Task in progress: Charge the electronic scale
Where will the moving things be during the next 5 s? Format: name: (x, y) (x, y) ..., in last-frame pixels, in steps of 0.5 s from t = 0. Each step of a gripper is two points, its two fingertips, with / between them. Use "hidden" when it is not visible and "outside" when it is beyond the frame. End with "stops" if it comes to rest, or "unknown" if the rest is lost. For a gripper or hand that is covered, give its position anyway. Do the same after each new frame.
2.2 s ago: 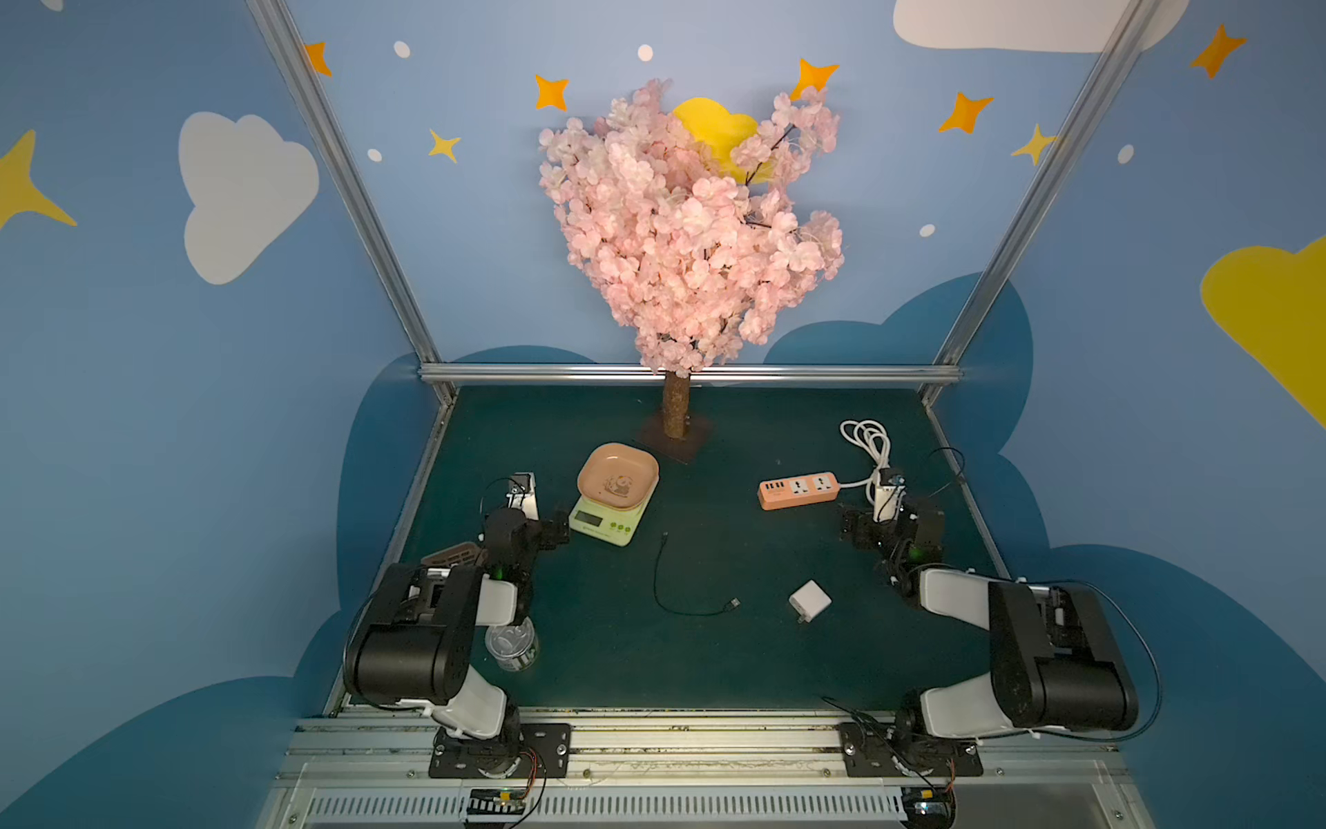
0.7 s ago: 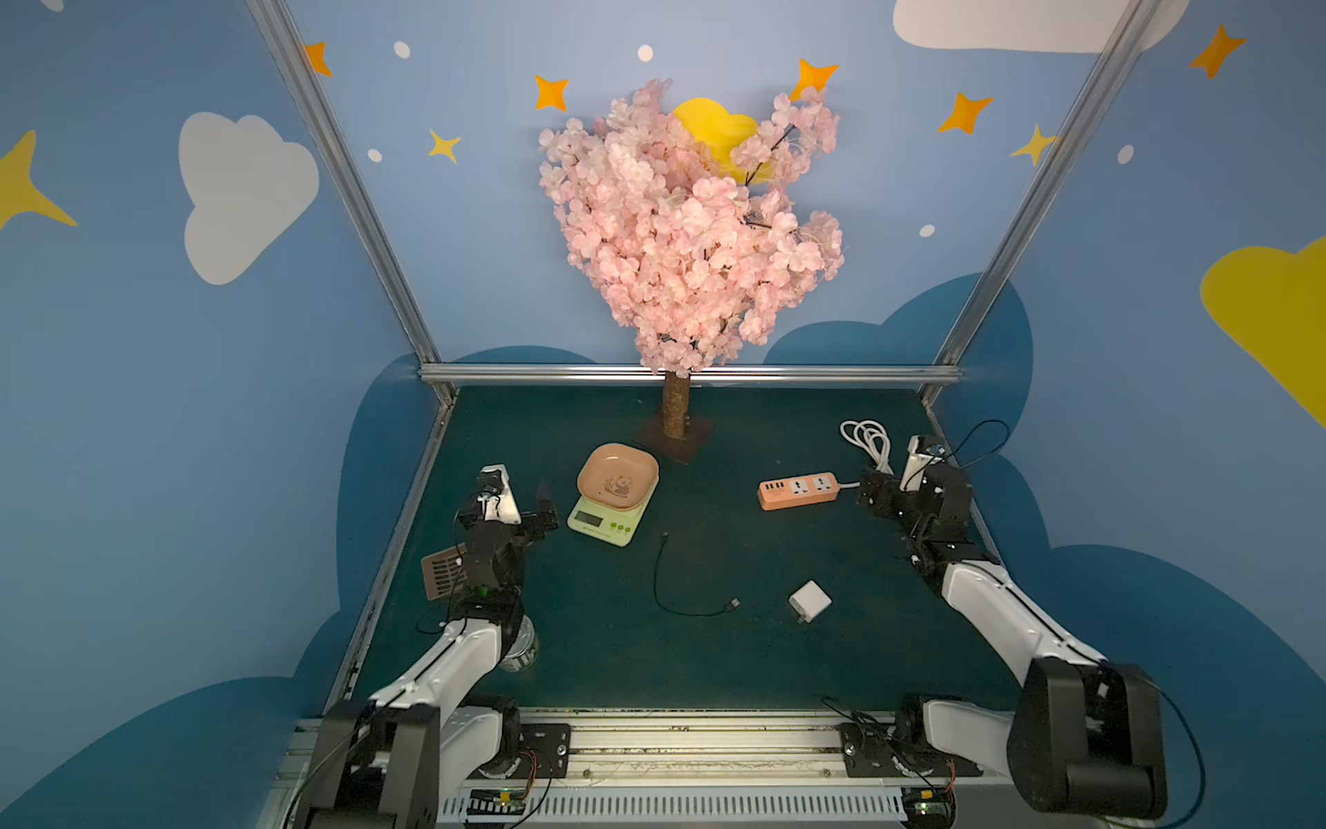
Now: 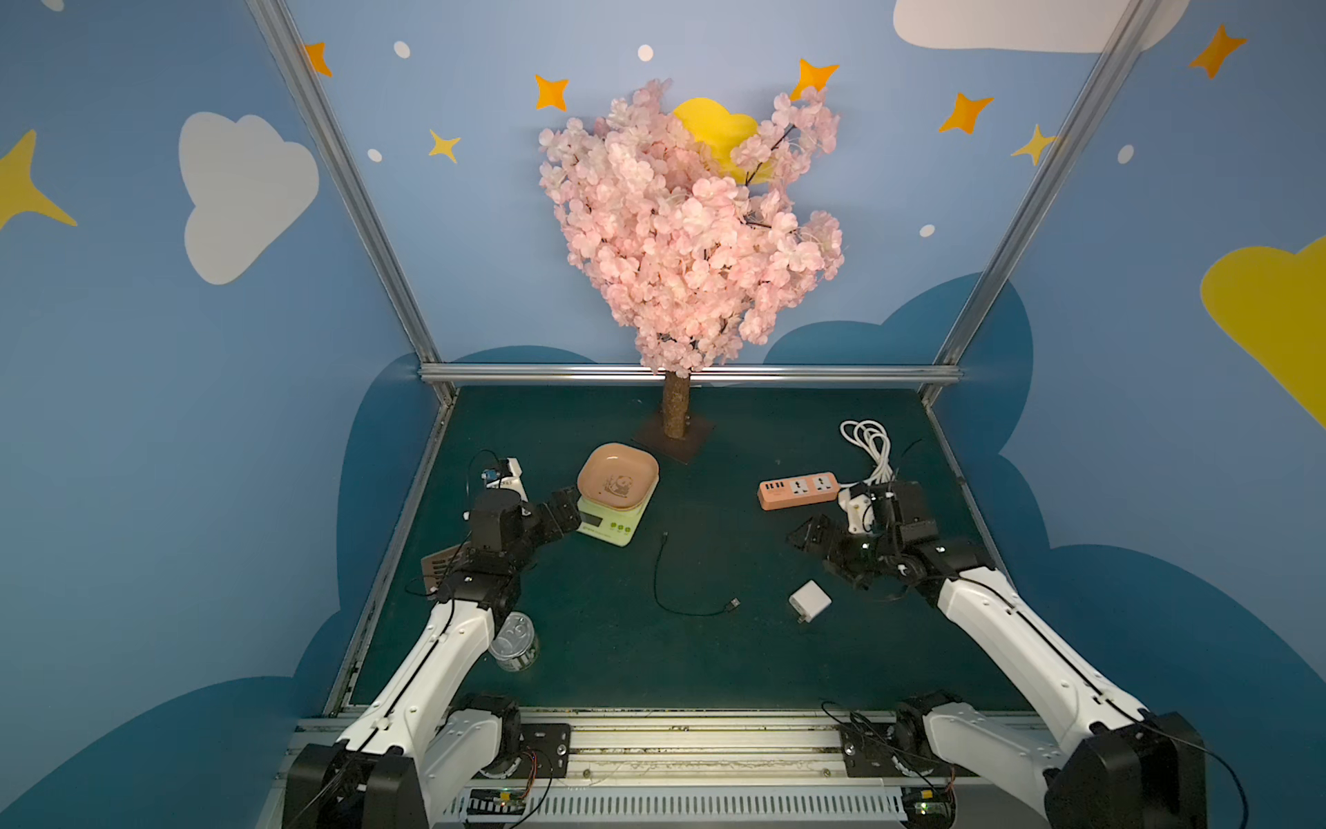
left gripper: (572, 487)/(586, 514) (581, 493)/(597, 520) (586, 499)/(602, 524) (588, 502)/(603, 524) (590, 502)/(604, 524) (609, 509)/(616, 534) (620, 515)/(624, 542) (620, 523)/(624, 550) (622, 526)/(626, 551) (625, 528)/(629, 551) (653, 510)/(657, 525)
right gripper: (793, 545)/(812, 518) (742, 591)/(754, 564) (712, 618)/(731, 601) (704, 618)/(731, 611) (707, 606)/(729, 603) (715, 596)/(724, 596) (714, 570)/(720, 570) (714, 560)/(721, 560) (713, 566)/(719, 565) (711, 573)/(716, 571) (707, 565)/(710, 562)

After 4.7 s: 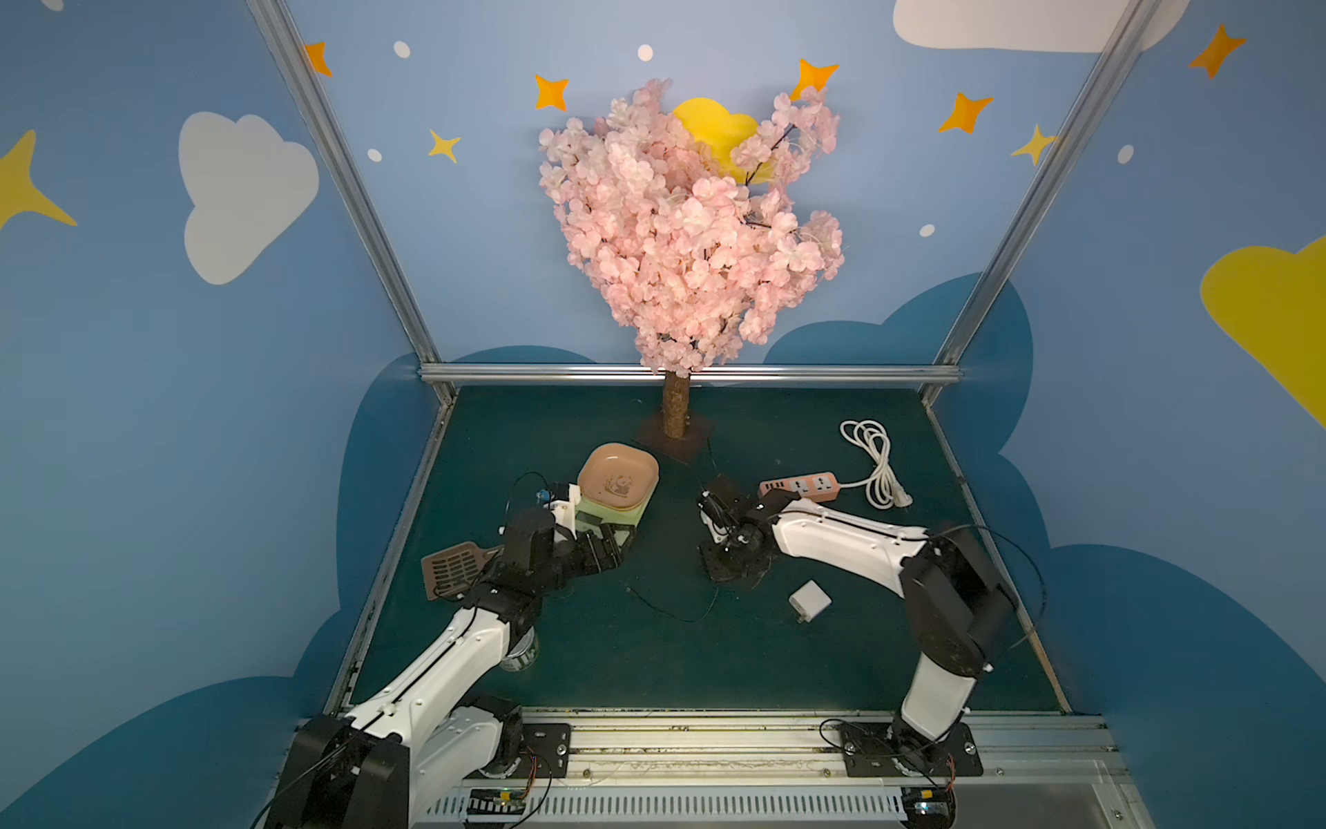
black USB cable: (682, 593) (690, 584) (702, 584) (713, 591) (725, 603) (733, 626) (733, 626) (732, 626) (725, 613) (723, 597) (727, 597)
left gripper: (626, 528)/(630, 551) (671, 497)/(675, 508) (698, 518)/(698, 526) (709, 526)/(709, 533) (717, 516)/(717, 524) (706, 516)/(706, 524) (693, 521)/(693, 529) (684, 525)/(684, 533) (689, 526)/(688, 537) (702, 528)/(700, 543) (706, 530)/(704, 545)
right gripper: (711, 576)/(715, 574) (704, 558)/(706, 553) (713, 560)/(715, 555) (719, 562)/(721, 558) (731, 551)/(731, 545) (740, 558)/(740, 549) (736, 582)/(740, 575) (736, 600)/(742, 595) (737, 588)/(740, 584) (733, 568)/(736, 564) (737, 568)/(737, 564)

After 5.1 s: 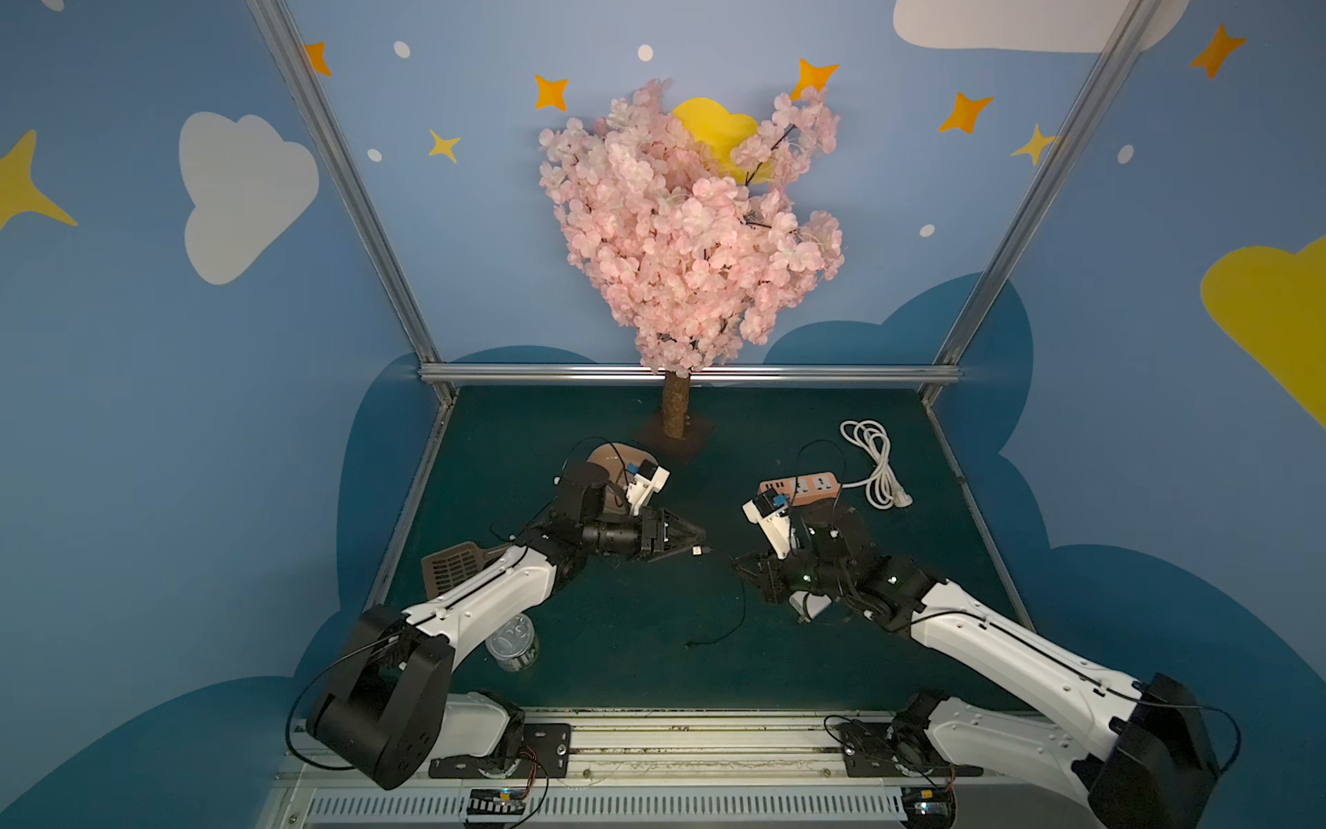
black USB cable: (727, 597) (729, 593) (731, 593) (745, 583) (747, 574) (752, 574) (755, 577) stops
left gripper: (706, 531)/(704, 545) (714, 540)/(714, 547) (719, 539)/(719, 543) (723, 537)/(723, 541) (726, 531)/(726, 535) (728, 532)/(728, 536) stops
right gripper: (738, 568)/(738, 564) (740, 570)/(740, 566) (742, 570)/(742, 564) (740, 554)/(744, 544) (731, 544)/(731, 540) stops

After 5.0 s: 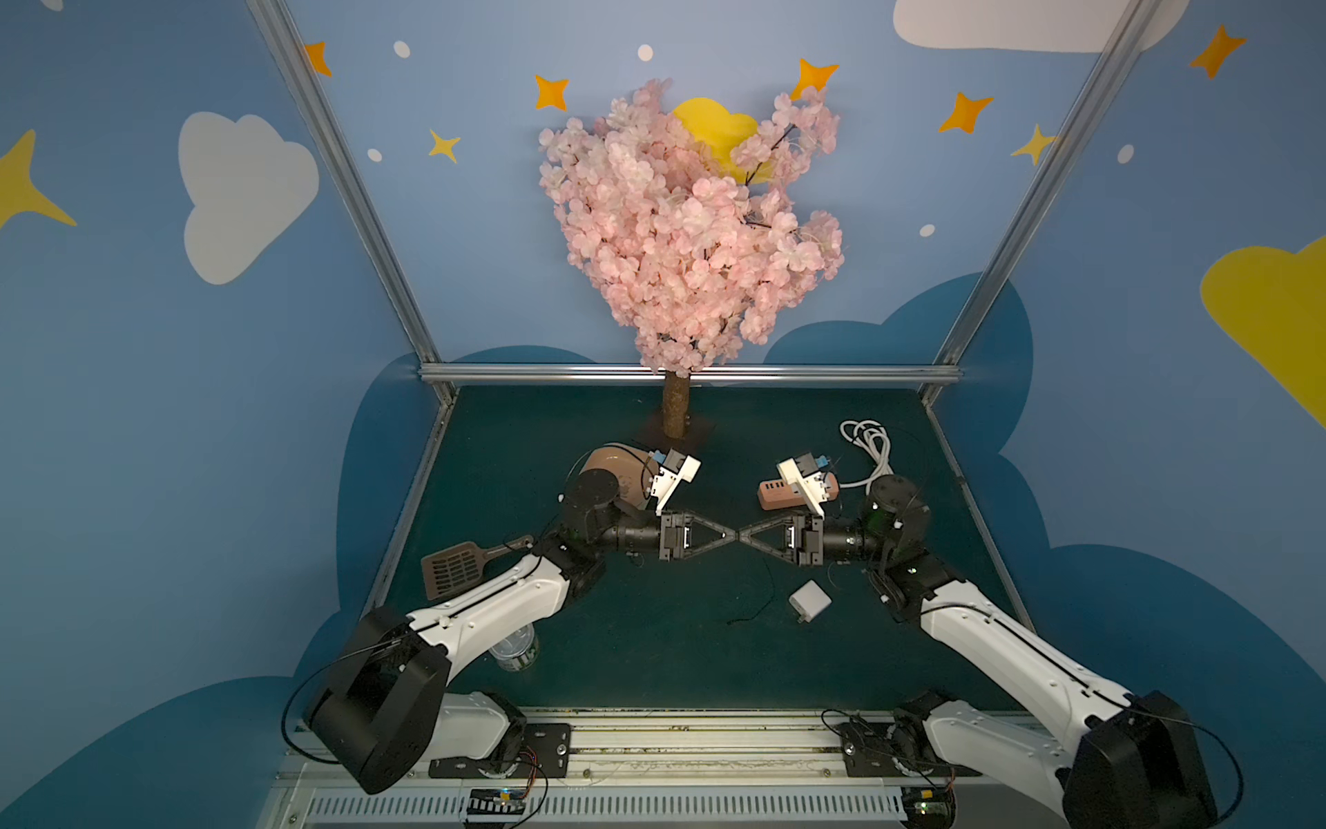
black USB cable: (762, 580) (767, 580) (833, 524) (876, 541) (876, 547) (851, 551) (805, 564) (771, 589) (764, 589) stops
white charger adapter: (810, 601) (810, 601) (810, 601) (810, 601) (810, 601) (773, 582) (708, 543) (692, 543) (699, 562) stops
left gripper: (738, 533)/(738, 537) (740, 535)/(740, 541) (767, 568)/(754, 591) (818, 607)/(793, 640) (825, 611)/(800, 632) (779, 579)/(768, 602) (704, 531)/(716, 556) (684, 531)/(694, 558) (694, 545)/(699, 577) stops
right gripper: (740, 539)/(740, 535) (742, 539)/(742, 535) (818, 483)/(818, 479) (870, 493)/(870, 489) (870, 497)/(870, 493) (843, 504)/(843, 499) (788, 518)/(788, 514) (740, 549)/(740, 545) (733, 554)/(733, 550) (729, 566)/(729, 562) (726, 566)/(726, 562)

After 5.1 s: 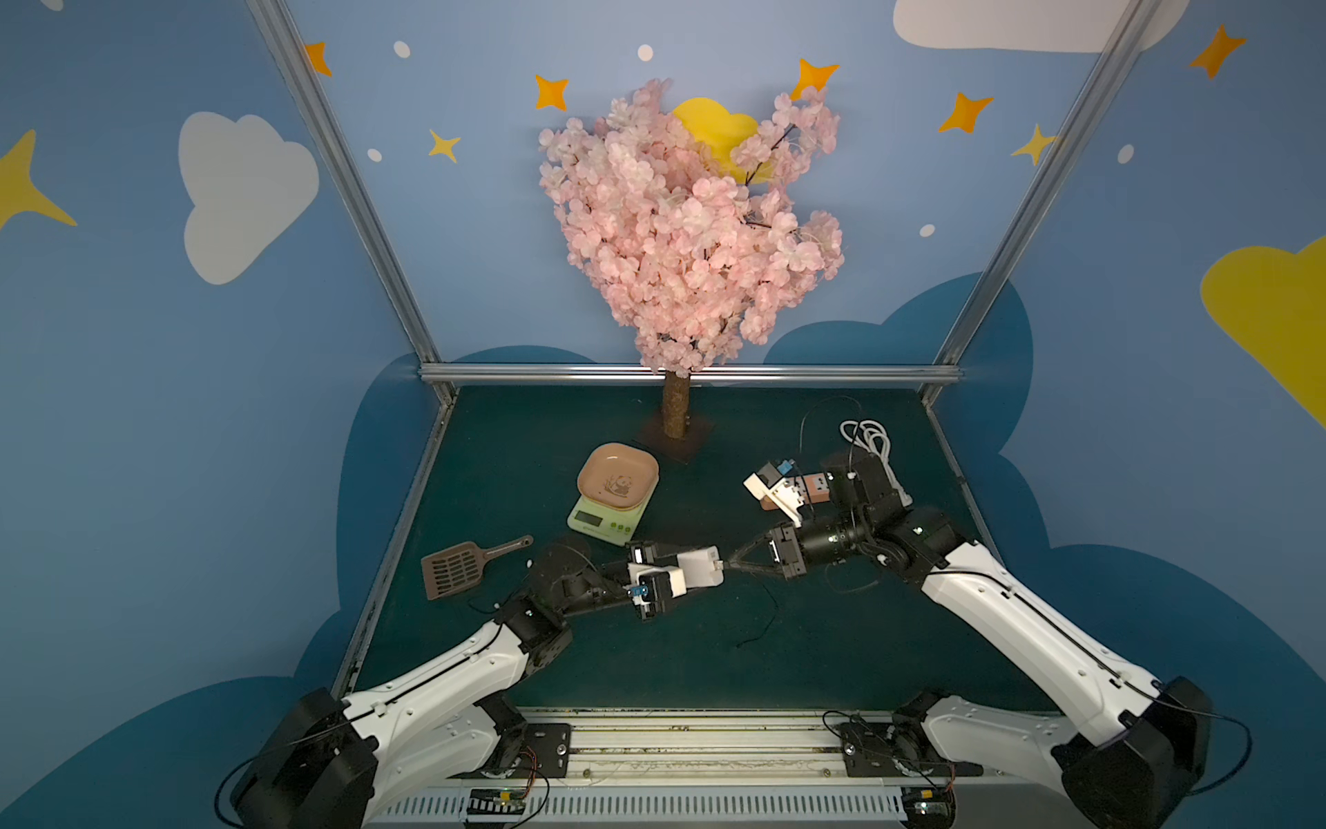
black USB cable: (760, 599) (765, 597) (765, 601) (766, 595) (769, 587) (769, 582) (823, 530) (845, 504) stops
white charger adapter: (700, 568) (704, 568) (709, 572) (711, 565) (715, 555) (719, 547) (783, 494) (812, 479) stops
left gripper: (696, 549)/(700, 582) (702, 549)/(704, 584) (706, 553)/(709, 589) (709, 547)/(713, 582) (707, 536)/(720, 574) (704, 522)/(729, 574) (700, 538)/(716, 590) (700, 545)/(715, 599) (696, 551)/(709, 605) stops
right gripper: (725, 566)/(725, 562) (727, 564)/(727, 560) (729, 568)/(729, 560) (716, 570)/(721, 558) (715, 564)/(720, 552) (719, 555)/(723, 543) (776, 503)/(782, 487) (810, 485)/(816, 473) stops

